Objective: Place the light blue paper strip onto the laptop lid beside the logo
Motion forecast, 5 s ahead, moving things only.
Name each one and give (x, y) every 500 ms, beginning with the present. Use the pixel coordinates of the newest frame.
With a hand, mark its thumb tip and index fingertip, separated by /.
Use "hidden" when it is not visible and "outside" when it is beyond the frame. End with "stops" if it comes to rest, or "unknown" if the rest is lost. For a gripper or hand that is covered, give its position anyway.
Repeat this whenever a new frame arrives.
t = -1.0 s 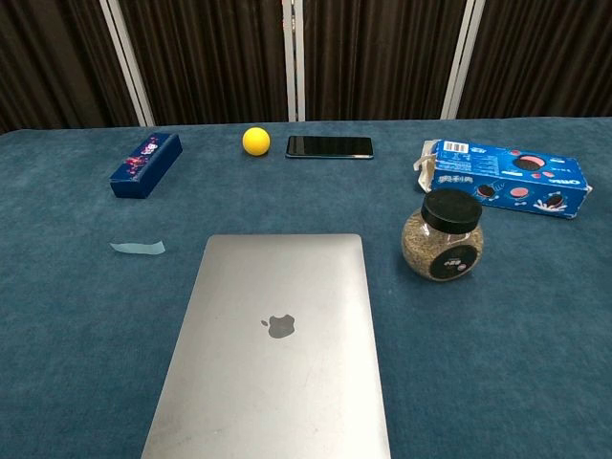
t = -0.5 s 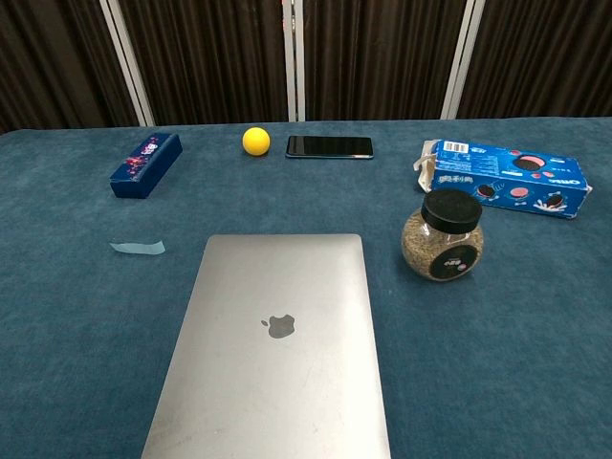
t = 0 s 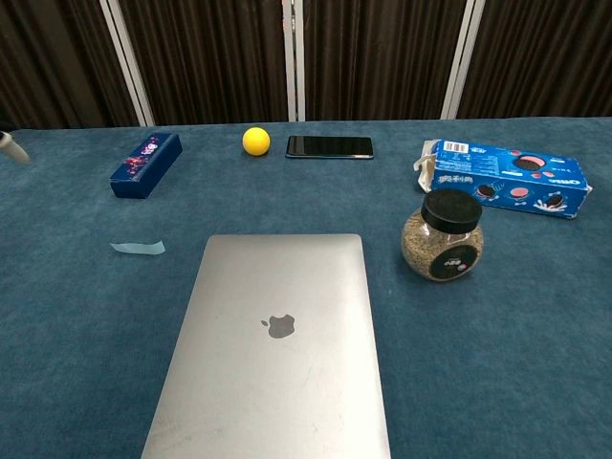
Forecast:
light blue paper strip: (139, 248) (139, 248) (139, 248) (141, 246) (165, 240) (235, 253) (248, 301) (230, 304) stops
left robot hand: (0, 196)/(28, 161) (84, 234)/(99, 209) (118, 248)/(126, 237) (135, 249)/(137, 244) (159, 239)/(160, 236) (229, 252)/(238, 242) (240, 286)/(279, 234) (158, 213)/(211, 105) (77, 160)/(112, 40) outside outside
right robot hand: outside outside outside outside outside outside outside outside outside (531, 183)/(459, 181) (365, 219)/(312, 250)

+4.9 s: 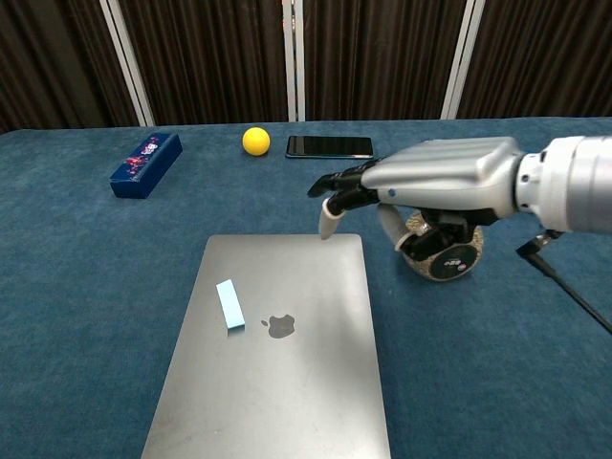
right robot hand: (382, 206)/(324, 237) (299, 272)/(265, 299) (273, 290)/(244, 314) (261, 305)/(235, 327) (258, 308)/(233, 329) (252, 311)/(227, 331) (252, 314)/(229, 334) (260, 306)/(239, 328) (262, 312)/(242, 333) (260, 263)/(233, 289) (490, 190)/(435, 90)

